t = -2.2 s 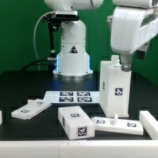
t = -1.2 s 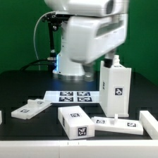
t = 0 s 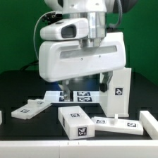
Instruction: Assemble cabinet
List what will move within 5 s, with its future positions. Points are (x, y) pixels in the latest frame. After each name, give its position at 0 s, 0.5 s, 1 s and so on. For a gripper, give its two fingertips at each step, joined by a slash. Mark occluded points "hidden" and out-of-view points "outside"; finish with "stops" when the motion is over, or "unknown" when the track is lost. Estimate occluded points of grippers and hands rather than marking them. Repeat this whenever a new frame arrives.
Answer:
white rectangular cabinet top block: (76, 122) (76, 122) (76, 122) (74, 122) (72, 122) (67, 103) (64, 105) (55, 111) (44, 117) (33, 123) (28, 126)
gripper: (72, 99)/(102, 91) (69, 107)/(100, 102) (59, 118)/(91, 113) (59, 125)/(86, 119) (61, 123)/(83, 119) (56, 103)/(78, 100) (57, 103)/(79, 100) (47, 113)/(69, 108) (33, 117)/(56, 111) (20, 128)/(42, 120) (18, 130)/(41, 121)

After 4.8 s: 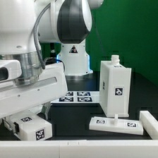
white cabinet door with handle: (116, 125) (116, 125) (116, 125) (116, 125) (116, 125) (116, 125) (116, 125) (116, 125) (116, 125) (116, 125) (91, 114)
gripper: (18, 130)/(40, 122) (27, 119)/(61, 110) (64, 111)/(100, 106) (88, 109)/(125, 107) (94, 115)/(131, 114) (101, 118)/(137, 118) (101, 118)/(137, 118) (101, 119)/(136, 119) (100, 122)/(134, 122) (111, 122)/(121, 122) (89, 114)/(92, 114)

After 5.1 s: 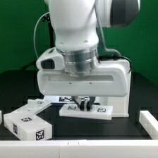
white cabinet door with handle: (86, 111) (82, 105) (80, 101) (85, 105) (76, 103) (69, 101) (68, 103) (69, 105) stops
gripper: (85, 110)/(88, 110) (82, 106)/(84, 106) (73, 96)/(75, 97) (81, 101)/(83, 102) (80, 101)/(82, 102) (63, 99)/(65, 100) (64, 100)/(65, 101) (59, 97)/(70, 103) (55, 78)/(70, 86) (55, 79)/(70, 88) (61, 66)/(76, 72)

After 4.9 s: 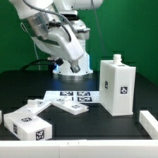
gripper: (61, 65)/(75, 71) (62, 66)/(77, 72) (82, 48)/(98, 53) (92, 45)/(111, 51) (100, 46)/(123, 52) (104, 41)/(133, 45) (105, 42)/(135, 45) (115, 44)/(147, 46) (125, 49)/(156, 47) (123, 51)/(153, 49) (128, 55)/(150, 46)

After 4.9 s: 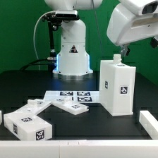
gripper: (127, 54)/(152, 47) (145, 64)/outside (149, 64)/outside (157, 67)/outside (139, 80)/(143, 77) (136, 83)/(139, 79) (134, 85)/(134, 79) (142, 85)/(134, 81) (143, 86)/(134, 83) (136, 85)/(128, 81) (134, 90)/(127, 83)

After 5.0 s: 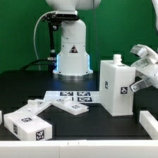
white cabinet body with threaded peg: (117, 86) (117, 86) (120, 86) (117, 78) (103, 57) (109, 61) (107, 62) (102, 60) (103, 63) (107, 72) (107, 80)
gripper: (134, 90)/(127, 83) (129, 88)/(122, 81) (126, 86)/(124, 83) (124, 83)/(124, 83) (101, 51)/(101, 51) (100, 54)/(101, 54) (97, 56)/(98, 56) (83, 57)/(84, 57) (83, 60)/(83, 59) (81, 66)/(82, 66) (77, 80)/(78, 80)

